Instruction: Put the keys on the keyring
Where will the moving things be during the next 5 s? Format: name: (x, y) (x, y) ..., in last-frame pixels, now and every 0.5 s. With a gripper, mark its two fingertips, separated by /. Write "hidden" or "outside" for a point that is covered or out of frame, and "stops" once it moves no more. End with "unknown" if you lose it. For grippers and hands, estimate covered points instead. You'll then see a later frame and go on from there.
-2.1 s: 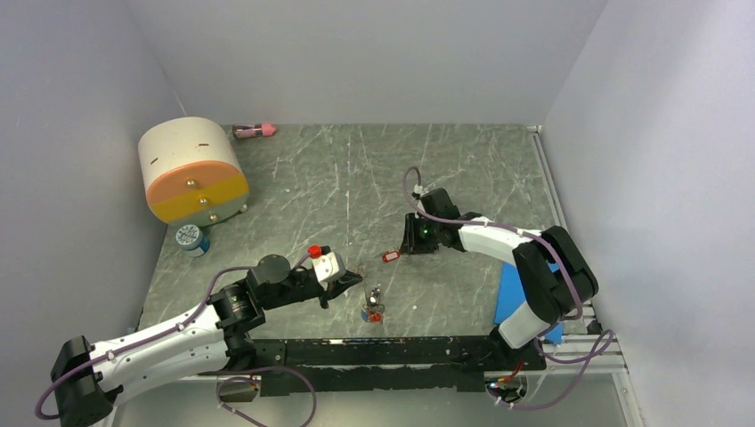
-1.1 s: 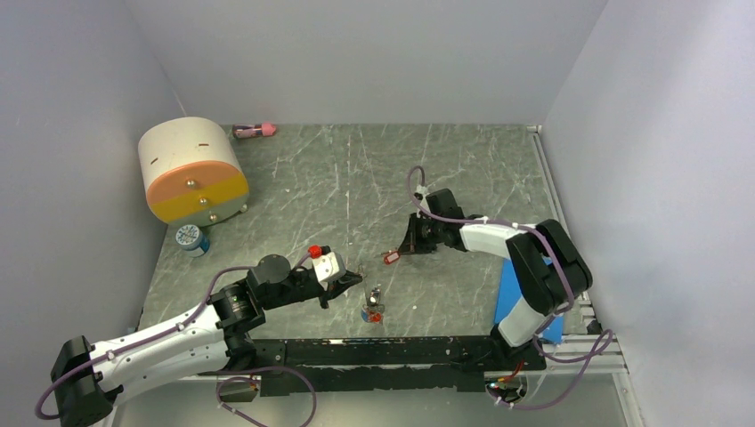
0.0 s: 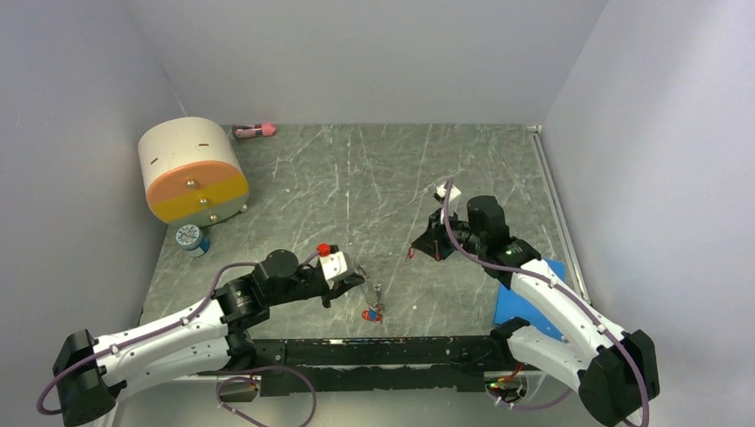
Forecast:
key with red tag: (412, 250) (403, 265) (394, 281) (387, 291) (380, 284) (378, 281) (374, 287) stops
robot's right gripper: (413, 243)/(414, 243) (396, 269)/(396, 268) (392, 277)/(392, 276) (388, 286)/(388, 286) (381, 278)/(381, 277) (376, 273)/(377, 272) (374, 281)/(374, 280) (371, 279)/(371, 279) (368, 281)/(368, 280) (371, 275)/(371, 275) (372, 273)/(372, 273)

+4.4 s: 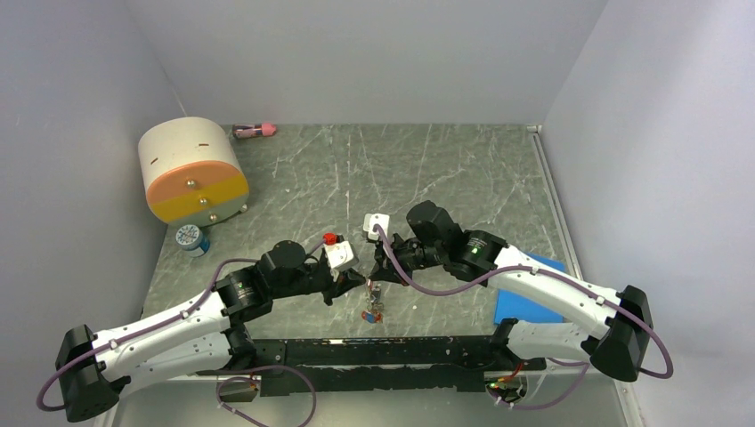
key with red tag: (370, 284) (370, 283) (369, 285) (366, 285) (367, 287) (372, 287) (376, 288) (376, 297) stops
robot's right gripper: (371, 276)/(371, 275) (372, 273)/(372, 273) (370, 278)/(370, 277) (367, 275)/(367, 274) (368, 273)/(368, 272) (371, 274)/(371, 274) (376, 275)/(381, 261) (376, 274)/(390, 241) (376, 288)/(381, 257) (368, 292)/(367, 279) (368, 289)/(368, 280)

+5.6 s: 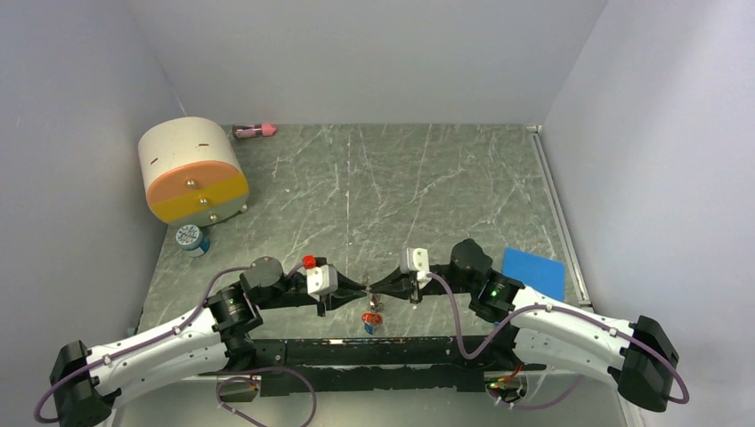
key with red tag: (375, 302) (374, 296) (375, 299) (376, 296) (375, 294) (372, 291) (370, 289) (373, 290) stops
robot's left gripper: (366, 288)/(367, 292) (354, 273)/(358, 287) (359, 269)/(362, 285) (367, 274)/(369, 287) stops
robot's right gripper: (369, 287)/(369, 287) (369, 277)/(369, 276) (374, 279)/(374, 278) (372, 282)/(372, 281) (368, 281)/(368, 280) (368, 280)/(368, 279) (368, 280)/(368, 279) (369, 280)/(369, 280) (368, 287)/(368, 269) (374, 282)/(377, 252) (383, 277)/(380, 262)

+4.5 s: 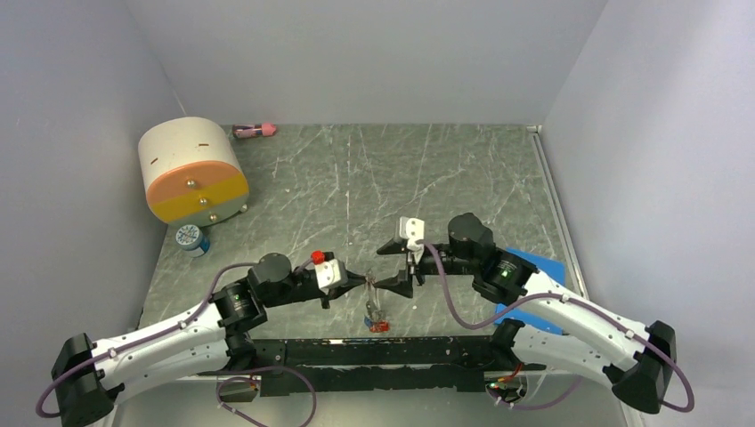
robot's left gripper: (366, 279)/(366, 279) (369, 278)/(369, 278) (370, 280)/(370, 280) (370, 281)/(370, 281) (370, 281)/(370, 281) (371, 280)/(371, 280) (370, 280)/(370, 280) (370, 279)/(370, 279) (366, 270)/(370, 290) (354, 262)/(361, 283) (362, 267)/(365, 283)
robot's right gripper: (374, 282)/(377, 252) (383, 277)/(380, 262) (379, 278)/(376, 271) (377, 276)/(377, 276) (377, 276)/(377, 276) (377, 282)/(374, 265) (379, 281)/(376, 267) (371, 283)/(370, 279) (372, 278)/(372, 278) (375, 271)/(375, 270) (374, 268)/(374, 267)

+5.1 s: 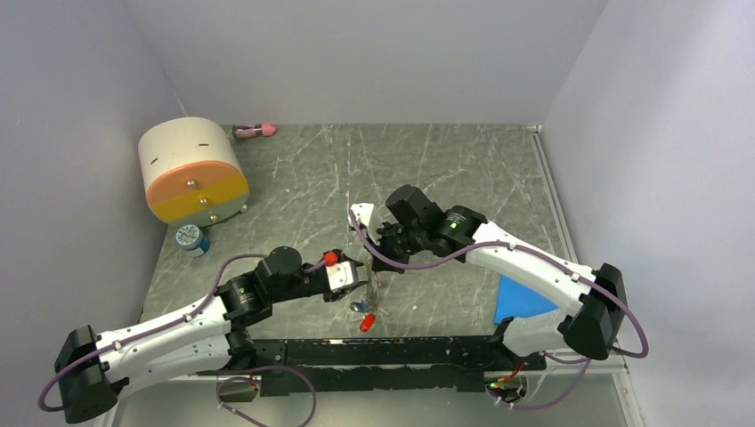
robot's left gripper: (364, 265)/(368, 281) (365, 262)/(369, 276) (372, 262)/(375, 271) (378, 269)/(379, 276) (379, 272)/(379, 274) (377, 273)/(377, 273) (374, 271)/(374, 271) (377, 276)/(377, 276) stops
robot's right gripper: (374, 268)/(374, 267) (379, 272)/(380, 271) (381, 274)/(381, 273) (383, 275)/(383, 274) (383, 275)/(383, 274) (382, 274)/(382, 274) (384, 285)/(391, 254) (380, 276)/(382, 257) (377, 279)/(376, 262) (379, 277)/(379, 268) (379, 280)/(378, 270)

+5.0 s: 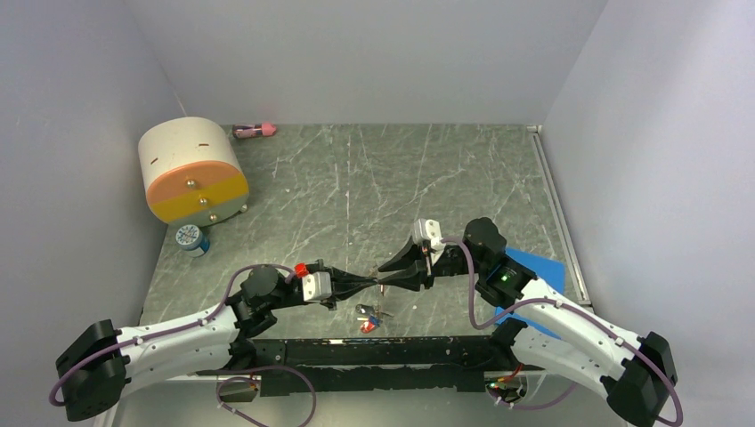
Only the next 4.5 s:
robot's left gripper: (377, 281)/(377, 281) (377, 281)/(377, 281) (372, 270)/(375, 288) (368, 263)/(373, 283) (372, 269)/(375, 283) (374, 273)/(375, 280) (375, 274)/(376, 280) (376, 275)/(376, 279) (375, 271)/(378, 283) (378, 277)/(378, 277)

